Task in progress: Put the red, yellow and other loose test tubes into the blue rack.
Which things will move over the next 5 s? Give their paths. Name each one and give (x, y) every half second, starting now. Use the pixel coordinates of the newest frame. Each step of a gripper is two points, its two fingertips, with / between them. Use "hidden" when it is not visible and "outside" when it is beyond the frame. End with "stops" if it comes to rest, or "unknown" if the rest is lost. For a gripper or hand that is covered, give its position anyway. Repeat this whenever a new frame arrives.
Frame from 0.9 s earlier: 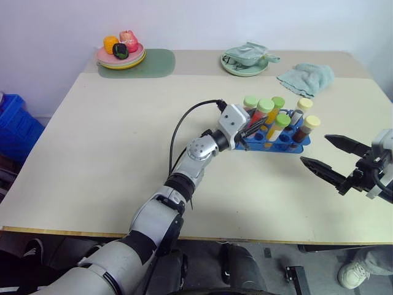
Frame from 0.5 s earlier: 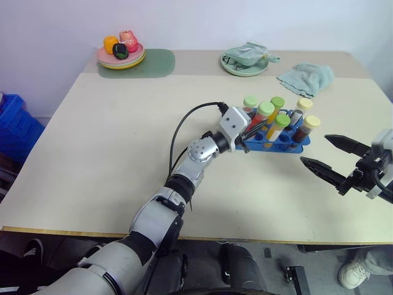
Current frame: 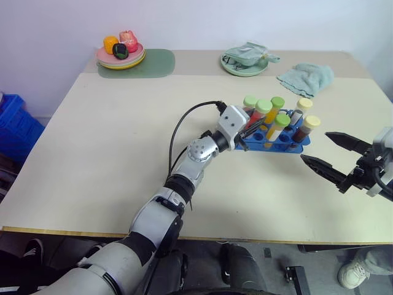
red test tube with light green cap: (256, 119) (254, 125) (255, 120) (254, 120) (254, 121) (253, 122) (252, 121) (252, 119) (255, 120) (249, 131) (244, 140)
left gripper: (256, 108)/(266, 117) (254, 114)/(265, 123) (254, 110)/(264, 119) (254, 110)/(263, 119) (253, 111)/(263, 120) (252, 112)/(262, 121) (252, 111)/(262, 120) (252, 109)/(263, 117) (254, 111)/(264, 119) (254, 108)/(271, 123) (241, 111)/(262, 132)

